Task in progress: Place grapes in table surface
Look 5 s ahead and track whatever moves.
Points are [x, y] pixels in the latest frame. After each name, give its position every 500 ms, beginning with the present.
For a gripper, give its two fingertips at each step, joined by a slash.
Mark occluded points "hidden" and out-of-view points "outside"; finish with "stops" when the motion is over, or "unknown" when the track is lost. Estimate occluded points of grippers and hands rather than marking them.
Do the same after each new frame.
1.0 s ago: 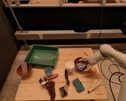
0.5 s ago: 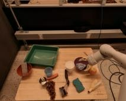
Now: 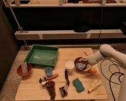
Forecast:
robot's right gripper: [83, 70]/[78, 60] [83, 70]/[78, 60] [82, 68]/[77, 58] [79, 60]/[71, 51] [69, 57]/[58, 51] [69, 58]/[57, 52] [66, 65]/[53, 64] [63, 78]/[51, 85] [63, 82]/[51, 91] [59, 83]/[47, 92] [54, 84]/[44, 95]

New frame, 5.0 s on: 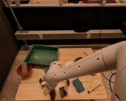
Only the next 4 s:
bunch of dark grapes: [51, 89] [51, 89] [51, 90] [52, 89] [52, 85] [47, 77] [35, 68] [33, 77] [30, 86]
robot's right gripper: [54, 84]/[44, 95] [53, 82]/[45, 93] [53, 82]/[46, 92] [51, 87]/[49, 90] [50, 84]/[50, 85] [47, 74]/[46, 74] [34, 64]/[33, 64] [29, 70]/[28, 71] [28, 81]/[27, 82]

